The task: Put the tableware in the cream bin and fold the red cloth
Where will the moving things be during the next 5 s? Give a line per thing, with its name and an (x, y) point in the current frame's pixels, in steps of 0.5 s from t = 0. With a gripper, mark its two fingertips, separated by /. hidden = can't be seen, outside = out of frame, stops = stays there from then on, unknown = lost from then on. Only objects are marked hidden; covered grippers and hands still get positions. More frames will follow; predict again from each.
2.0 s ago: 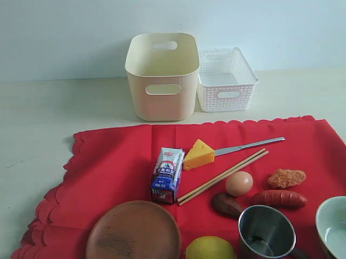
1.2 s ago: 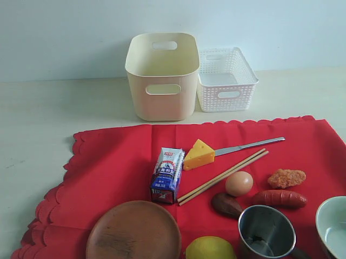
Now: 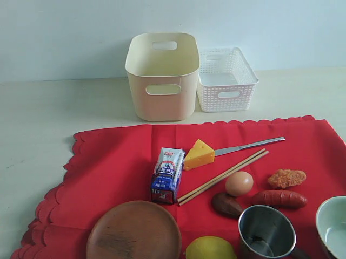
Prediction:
robot's right gripper: outside outside outside (322, 150)/(337, 147) (304, 162)/(332, 153) (298, 133)/(322, 120) (291, 159)/(306, 138) (298, 181)/(305, 158) (294, 180)/(300, 157) (285, 180)/(288, 156) (286, 187)/(287, 163)

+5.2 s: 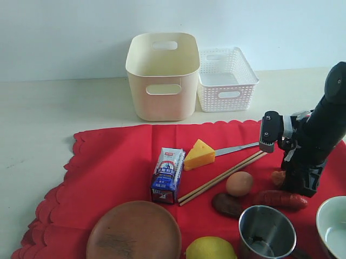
fried chicken nugget: (289, 179) (287, 154) (281, 140) (276, 129) (272, 117) (268, 95) (265, 73) (245, 63) (229, 60) (230, 72) (230, 83)
robot's right gripper: (285, 194)/(285, 170) (282, 168)/(284, 154) (269, 143)/(276, 131) (262, 135)/(272, 125) (260, 132)/(270, 122) (257, 113)/(269, 105) (250, 74)/(264, 69) (231, 44)/(245, 43) (218, 61)/(229, 61) (220, 81)/(231, 80) (216, 77)/(235, 73)

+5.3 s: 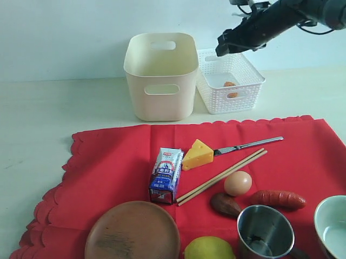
yellow cheese wedge: (198, 155) (197, 155) (197, 155) (197, 155) (197, 155) (197, 155) (197, 156) (196, 132) (200, 100) (221, 38) (220, 58)
robot's right gripper: (217, 52)/(237, 49) (232, 44)/(252, 41) (220, 66)/(235, 58) (186, 130)/(183, 108) (201, 163)/(189, 142) (193, 157)/(183, 137) (198, 163)/(188, 143) (204, 165)/(195, 148) (203, 110)/(200, 90) (213, 48)/(227, 37) (203, 58)/(218, 56)

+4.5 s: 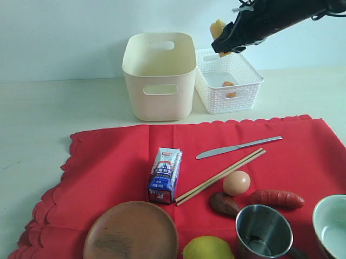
yellow cheese wedge: (221, 38) (220, 58) (219, 71) (217, 79) (215, 87) (214, 90) (214, 90) (212, 89) stops
robot's right gripper: (213, 48)/(227, 37) (203, 58)/(218, 56) (207, 80)/(221, 77) (207, 85)/(221, 82) (205, 81)/(226, 76) (225, 59)/(249, 56) (242, 80)/(266, 81) (239, 85)/(261, 88) (251, 63)/(275, 66) (254, 91)/(280, 92) (204, 122)/(230, 109)

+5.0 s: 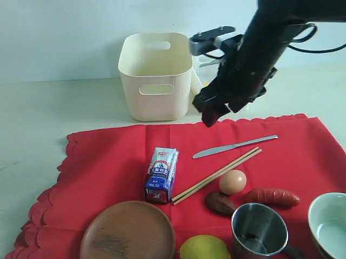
blue and white milk carton: (161, 176) (161, 176) (161, 176) (160, 160) (159, 144) (157, 128) (199, 87) (223, 60) (237, 41) (227, 54) (217, 67)
wooden chopstick: (215, 174) (215, 174) (215, 174) (220, 171) (225, 168) (230, 165) stops
robot's right gripper: (204, 122)/(230, 109) (153, 131)/(181, 117) (145, 164)/(188, 145) (133, 186)/(175, 171) (144, 181)/(168, 172) (134, 132)/(159, 123) (174, 81)/(199, 77) (221, 50)/(246, 50) (219, 32)/(242, 33) (206, 46)/(225, 45) (205, 64)/(223, 61)

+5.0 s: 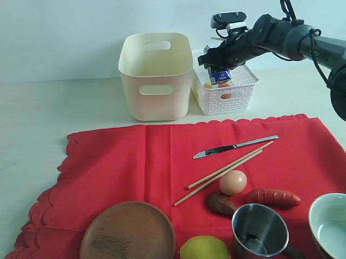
fried chicken nugget: (224, 91) (224, 91) (224, 91) (224, 91) (224, 91) (223, 91) (221, 91) (222, 91) (228, 91) (231, 92) (231, 92)
blue and white milk carton: (217, 67) (217, 71) (216, 75) (216, 79) (216, 79) (214, 79) (212, 79) (213, 79) (219, 79) (222, 79) (222, 79)
white perforated basket: (224, 81) (224, 81) (224, 81) (224, 81) (224, 81) (222, 81) (220, 81) (221, 81) (227, 82) (231, 82) (231, 82)
robot's right gripper: (205, 64)/(223, 61) (205, 70)/(222, 67) (203, 73)/(224, 68) (204, 64)/(225, 59) (212, 41)/(237, 35) (226, 39)/(250, 33) (234, 39)/(258, 34) (253, 42)/(277, 36) (262, 35)/(287, 30) (262, 34)/(285, 26) (263, 78)/(281, 69)

